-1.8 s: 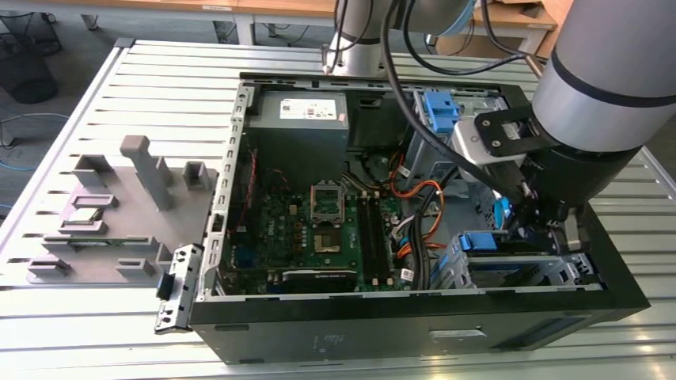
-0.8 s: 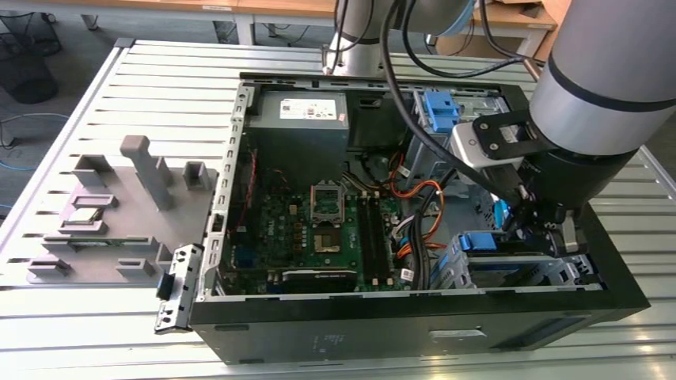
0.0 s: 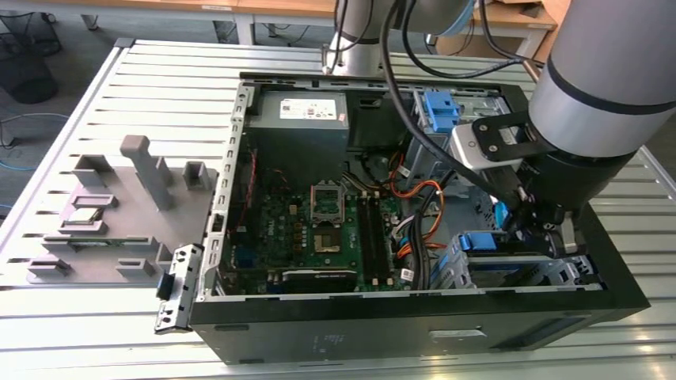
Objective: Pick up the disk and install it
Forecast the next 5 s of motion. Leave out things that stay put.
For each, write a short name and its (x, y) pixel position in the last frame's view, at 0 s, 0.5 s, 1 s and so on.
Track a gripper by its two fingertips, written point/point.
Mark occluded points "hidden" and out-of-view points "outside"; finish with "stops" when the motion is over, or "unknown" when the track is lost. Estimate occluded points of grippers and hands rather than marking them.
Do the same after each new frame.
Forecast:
gripper: (517, 231)/(519, 237) (516, 228)/(521, 239) (517, 227)/(522, 238) (520, 223)/(525, 234) (526, 216)/(531, 228) (526, 216)/(531, 227) (520, 217)/(525, 228) (507, 219)/(512, 230) stops

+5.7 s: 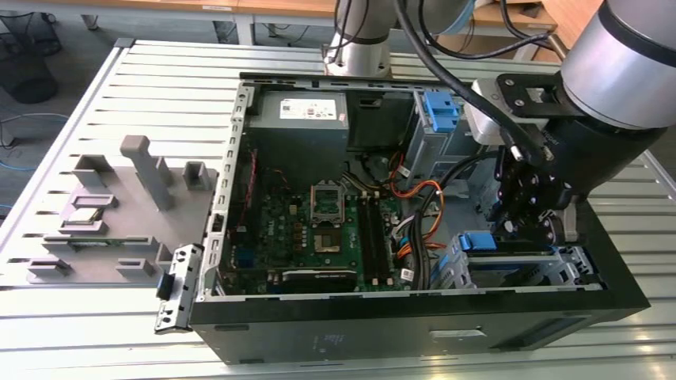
gripper: (500, 220)/(504, 232) (500, 220)/(504, 232) (508, 220)/(512, 231) (519, 220)/(523, 231) (530, 220)/(534, 231) (538, 219)/(543, 231) (539, 219)/(544, 230) (543, 214)/(548, 226) stops

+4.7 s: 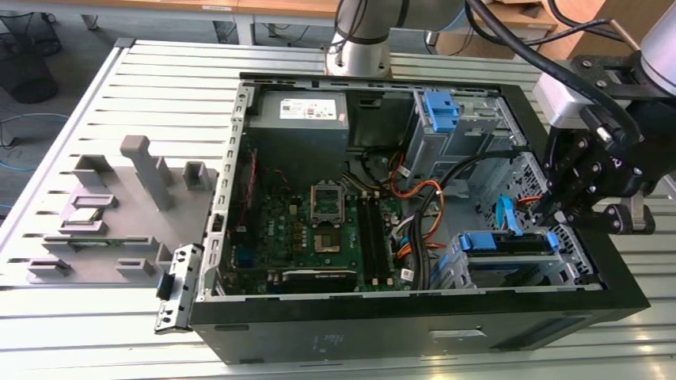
gripper: (546, 211)/(551, 222) (546, 210)/(551, 221) (549, 208)/(553, 219) (554, 206)/(559, 217) (563, 205)/(568, 216) (571, 204)/(576, 215) (576, 202)/(581, 213) (576, 202)/(582, 213) (571, 202)/(577, 213) stops

